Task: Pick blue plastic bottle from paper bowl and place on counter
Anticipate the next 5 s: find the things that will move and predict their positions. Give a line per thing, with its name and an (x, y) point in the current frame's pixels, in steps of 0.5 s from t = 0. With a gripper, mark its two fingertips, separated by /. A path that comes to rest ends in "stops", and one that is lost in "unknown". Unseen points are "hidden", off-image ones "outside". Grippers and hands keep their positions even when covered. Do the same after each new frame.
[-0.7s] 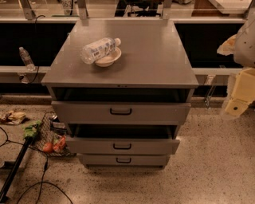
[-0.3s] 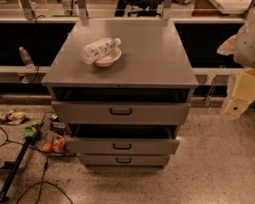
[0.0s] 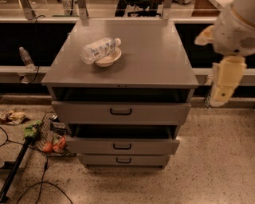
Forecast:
clear plastic bottle with blue label: (100, 50) (100, 50) (100, 50) (100, 50) (100, 50) (100, 50) (100, 50) (98, 49) (99, 43) (106, 29) (126, 24)
robot gripper: (196, 42)/(216, 105) (143, 31)/(182, 79) (123, 24)/(164, 69) (112, 19)/(151, 65) (90, 11)/(129, 56) (78, 22)/(116, 57) (78, 31)/(108, 58) (82, 40)/(102, 59) (87, 37)/(102, 53) (95, 23)/(109, 41) (113, 18)/(126, 36)

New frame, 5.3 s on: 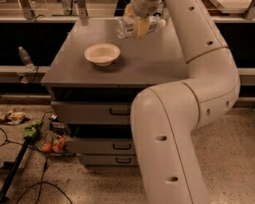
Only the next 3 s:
clear plastic bottle with blue label: (139, 27) (151, 42) (150, 52) (145, 58) (145, 62) (147, 64) (149, 66)
robot gripper: (126, 22)/(138, 39) (140, 36)/(149, 53) (139, 45)/(148, 63) (131, 44)/(147, 67) (137, 34)/(155, 64) (149, 20)/(167, 57) (161, 6)/(179, 50)

